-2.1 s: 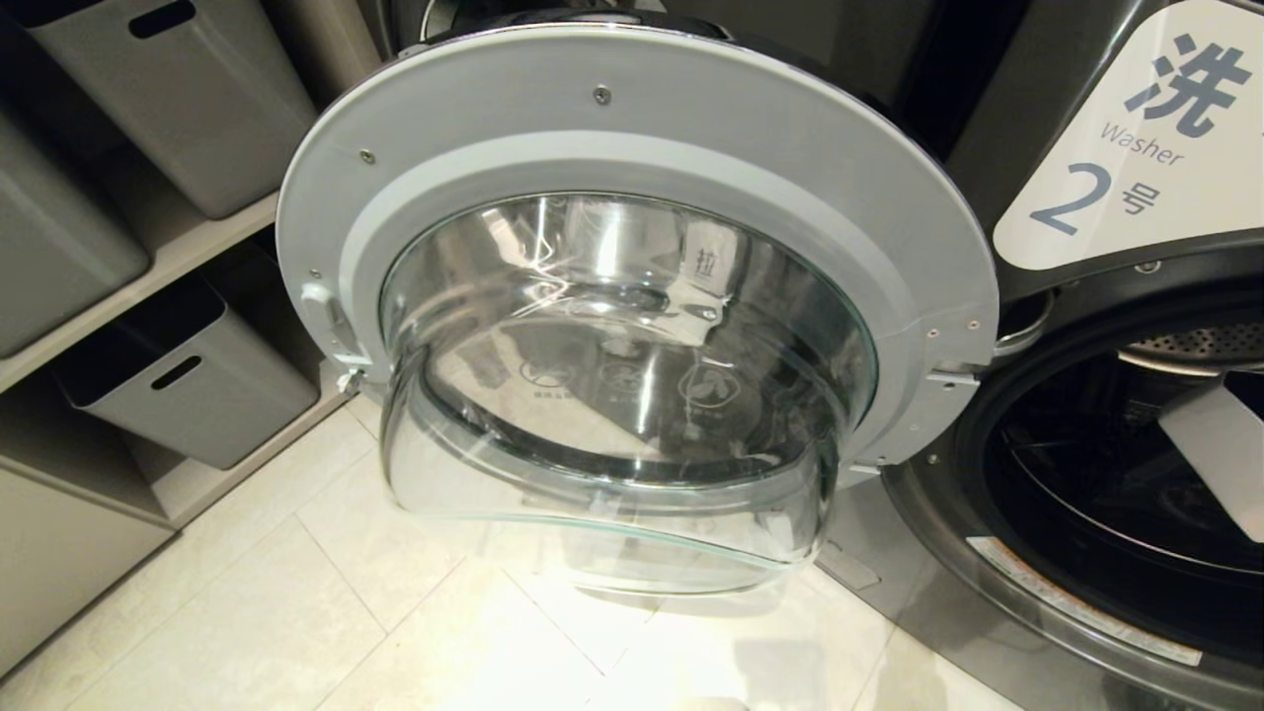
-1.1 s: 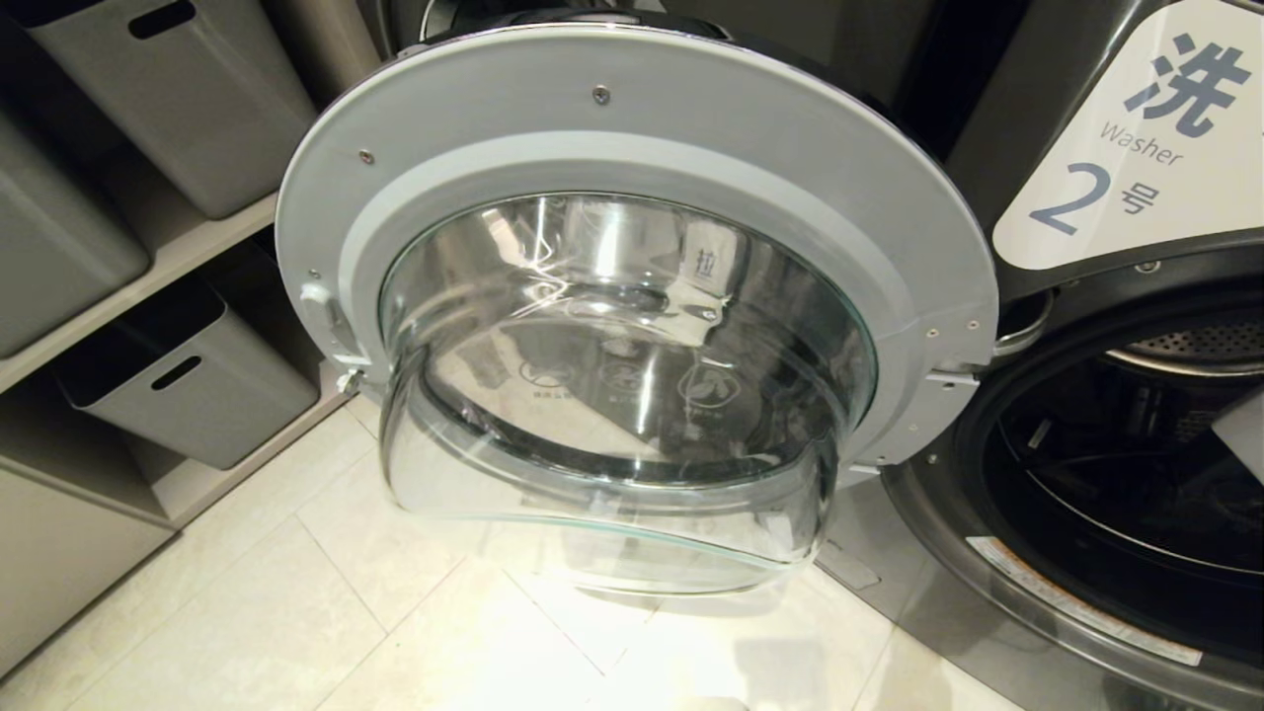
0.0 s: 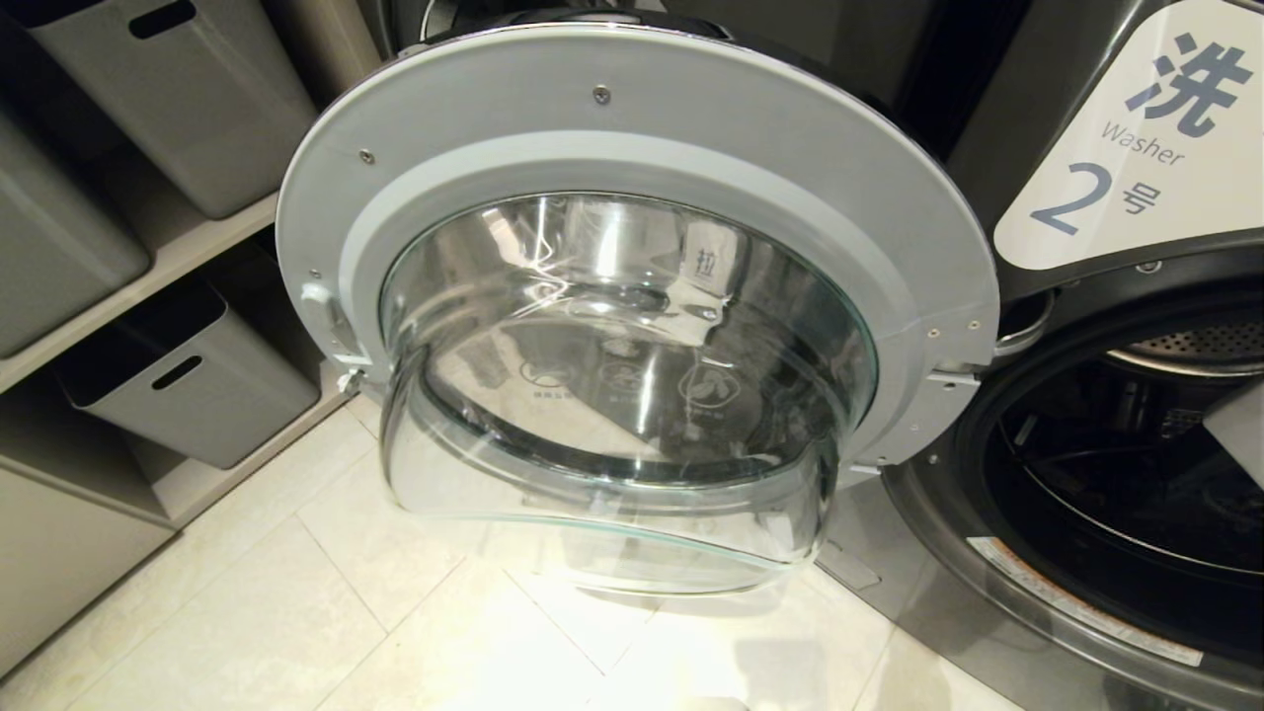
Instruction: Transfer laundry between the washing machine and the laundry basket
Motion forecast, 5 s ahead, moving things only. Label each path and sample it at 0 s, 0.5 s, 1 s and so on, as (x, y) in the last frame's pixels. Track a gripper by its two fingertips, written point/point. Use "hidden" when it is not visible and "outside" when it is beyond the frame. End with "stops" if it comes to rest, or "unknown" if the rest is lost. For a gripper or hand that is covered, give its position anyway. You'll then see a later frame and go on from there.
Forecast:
robot's right gripper: (1028, 424)/(1031, 425) (1062, 376)/(1065, 378) (1084, 381)/(1087, 382) (1056, 361)/(1069, 367) (999, 349)/(1045, 369) (979, 379)/(1038, 401) (1018, 413)/(1094, 428) (1074, 401)/(1162, 416) (1115, 390)/(1209, 405) (1082, 422)/(1171, 443) (1092, 422)/(1184, 436)

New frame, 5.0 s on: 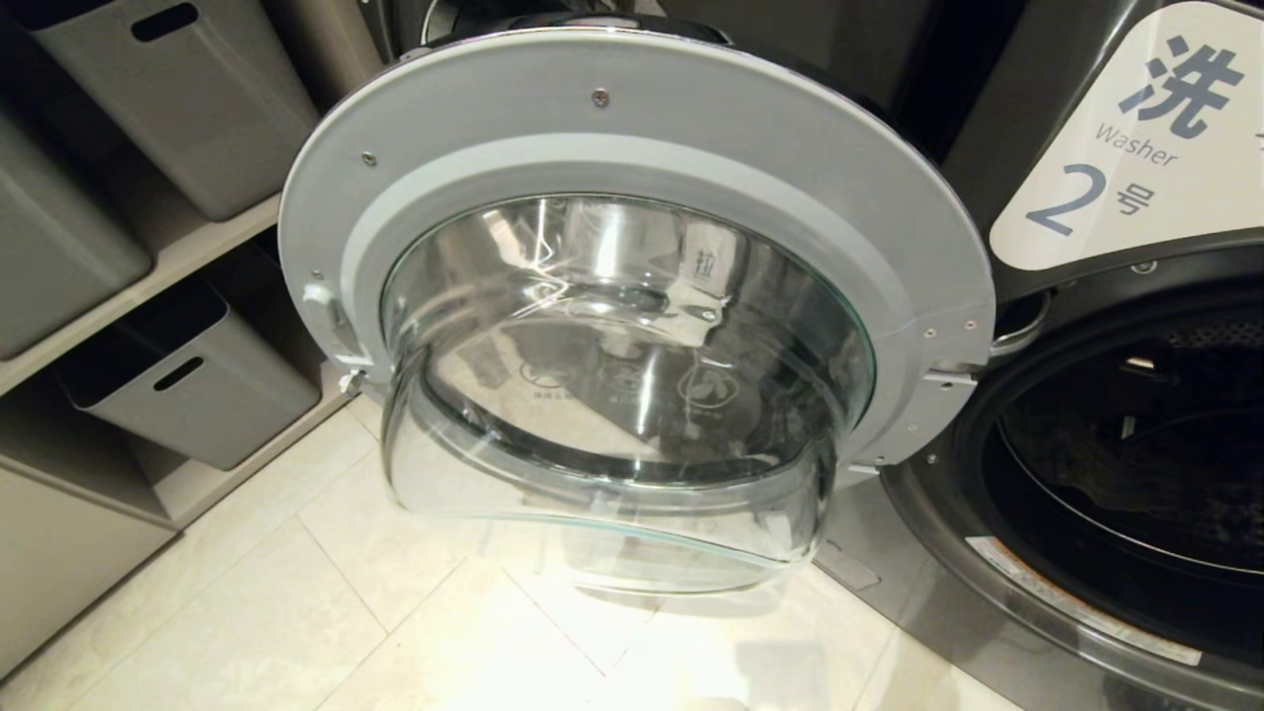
robot's right gripper: (1092, 422)/(1184, 436) (1087, 444)/(1174, 460) (1072, 459)/(1154, 476) (1053, 447)/(1125, 466) (1049, 443)/(1118, 464) (1049, 443)/(1120, 462) (1056, 455)/(1104, 468) (1082, 462)/(1084, 463) (1086, 432)/(1089, 433) (1098, 404)/(1100, 405) (1113, 406)/(1140, 411)

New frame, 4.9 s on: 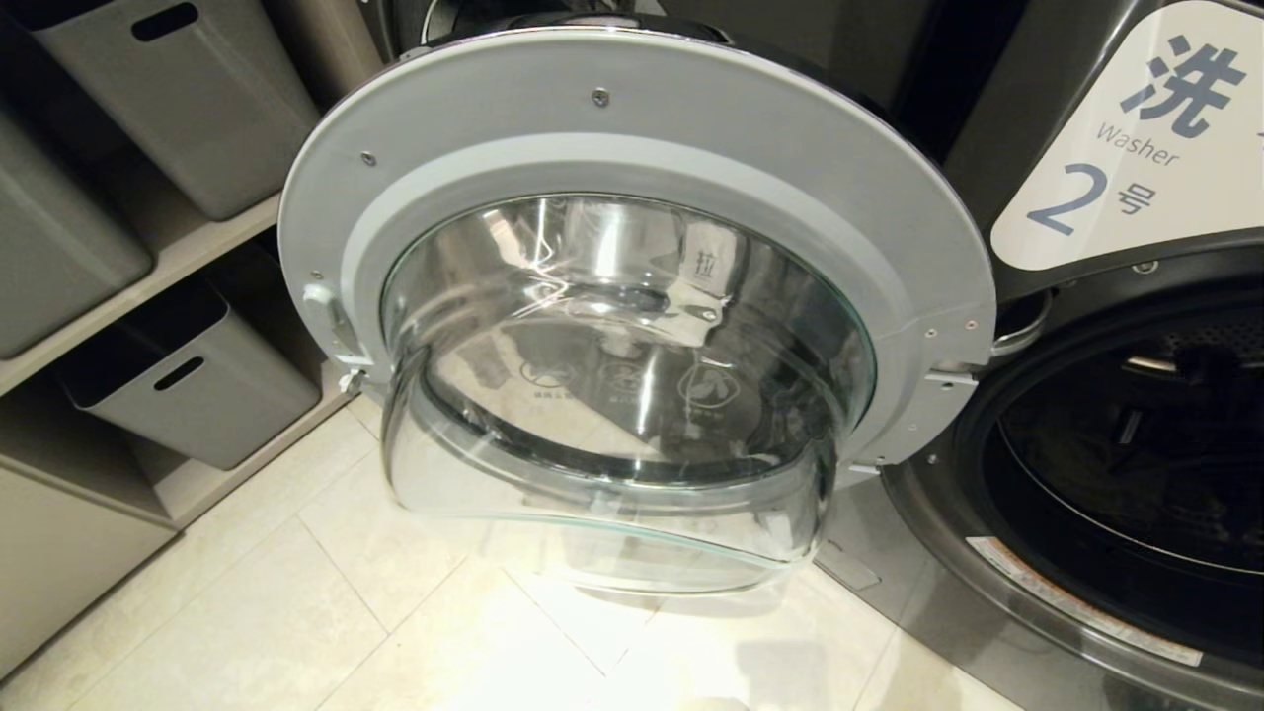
robot's right gripper: (1116, 402)/(1136, 406) (1081, 424)/(1139, 428) (1079, 441)/(1150, 444) (1088, 441)/(1169, 441) (1099, 438)/(1184, 439) (1077, 471)/(1154, 468) (1055, 477)/(1128, 475) (1052, 485)/(1121, 474) (1029, 486)/(1095, 466) (1022, 487)/(1086, 467) (1016, 489)/(1078, 469)

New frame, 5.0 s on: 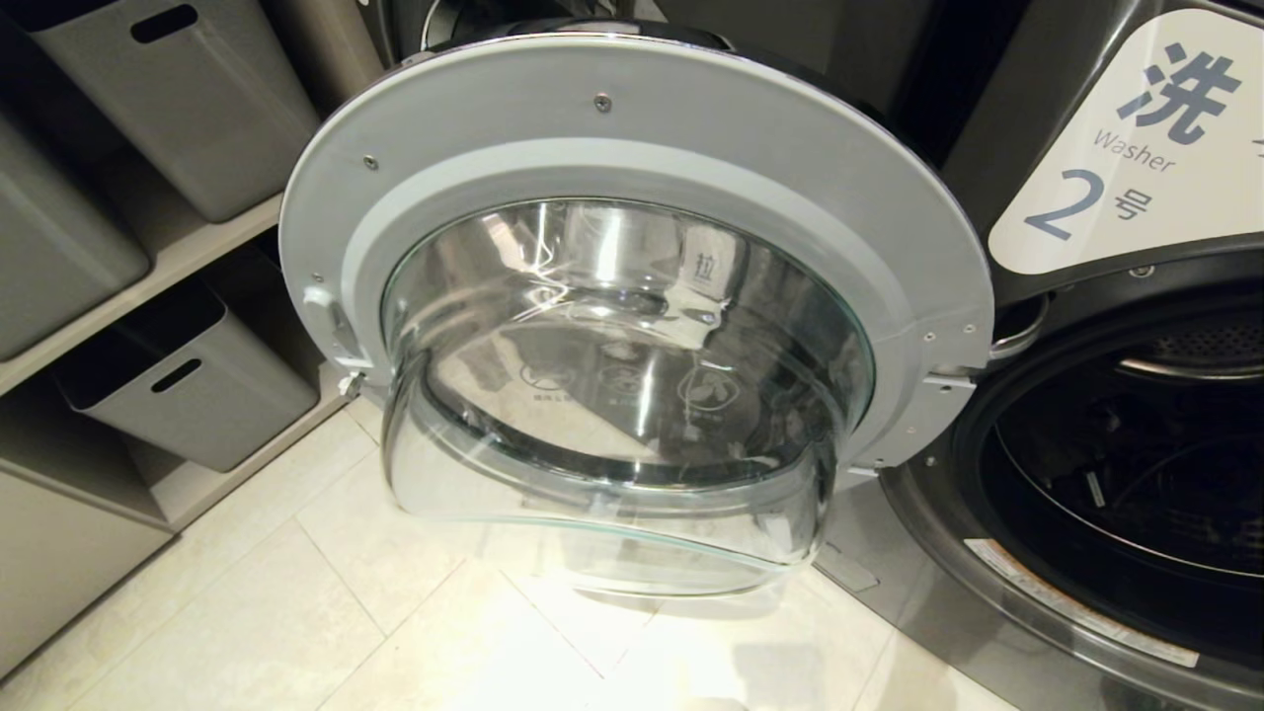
robot's right gripper: (1016, 489)/(1078, 469) (1007, 493)/(1066, 473) (1012, 493)/(1074, 473) (1014, 493)/(1076, 474) (1017, 491)/(1082, 475) (1020, 477)/(1087, 461) (1016, 470)/(1085, 459) (1011, 446)/(1081, 438) (1024, 427)/(1101, 415) (1038, 441)/(1119, 430) (1055, 461)/(1136, 450)

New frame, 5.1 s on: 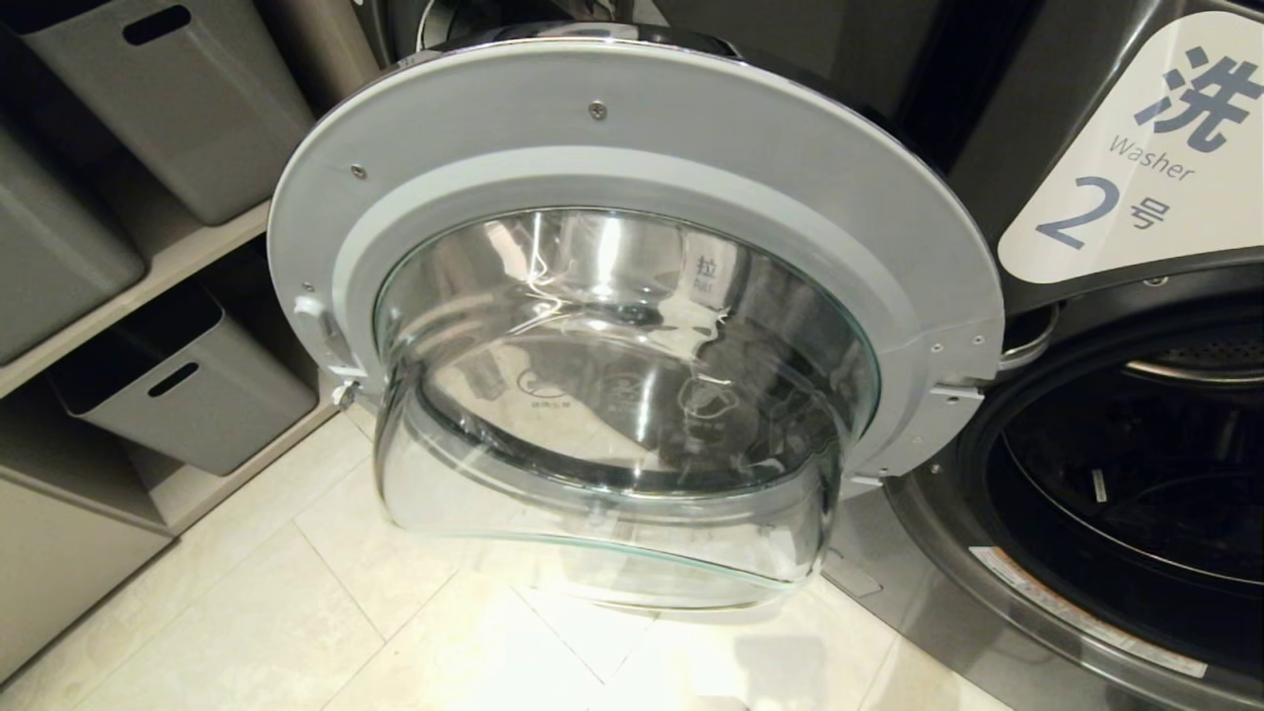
robot's right gripper: (1051, 467)/(1131, 457) (1046, 445)/(1126, 437) (1044, 423)/(1126, 419) (1064, 403)/(1151, 404) (1068, 402)/(1156, 404) (1067, 416)/(1152, 425) (1046, 449)/(1128, 457) (1029, 448)/(1107, 453) (1016, 434)/(1091, 438) (1005, 448)/(1078, 453) (1022, 459)/(1062, 461)

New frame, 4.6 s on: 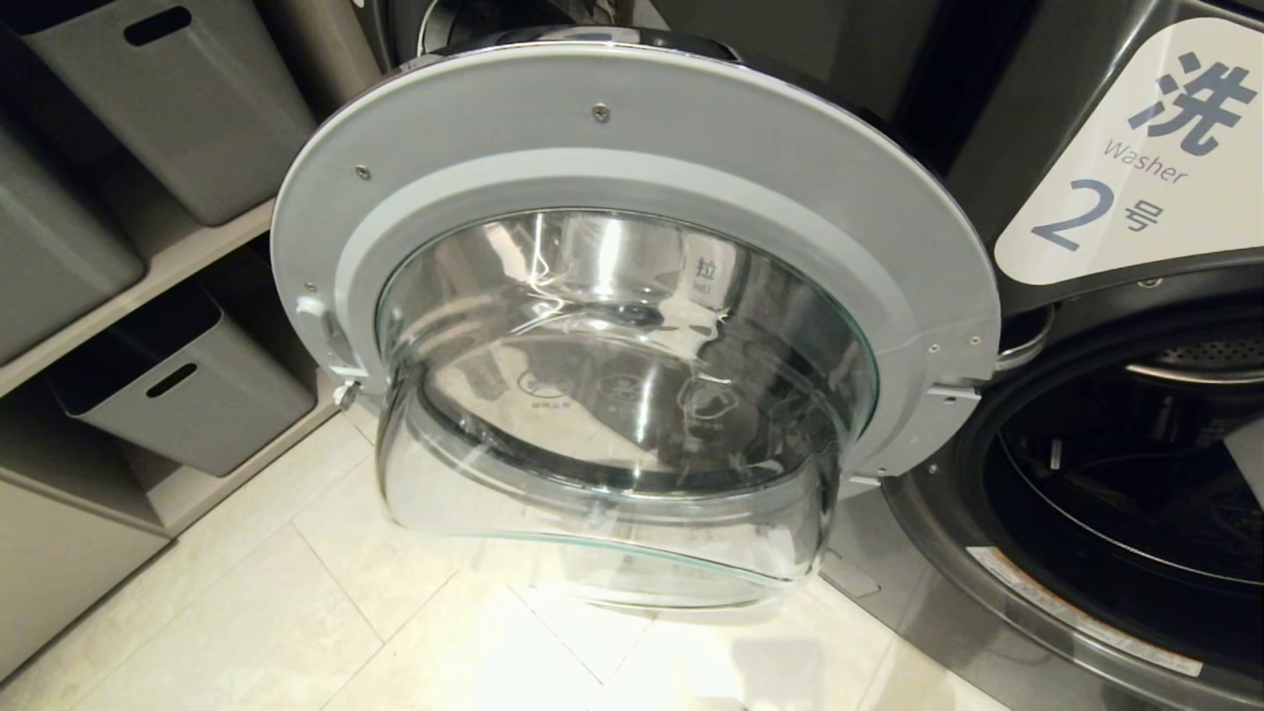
olive green garment: hidden hidden hidden hidden hidden hidden hidden (1116, 431) (1117, 456) (1122, 488) (1126, 506)
robot's right gripper: (1005, 450)/(1077, 454) (1026, 460)/(1061, 462) (1039, 455)/(1055, 456) (1044, 454)/(1056, 454) (1065, 439)/(1078, 440) (1077, 447)/(1091, 448) (1080, 428)/(1095, 428) (1081, 436)/(1095, 435) (1092, 444)/(1106, 442) (1118, 500)/(1134, 498) (1172, 500)/(1191, 497)

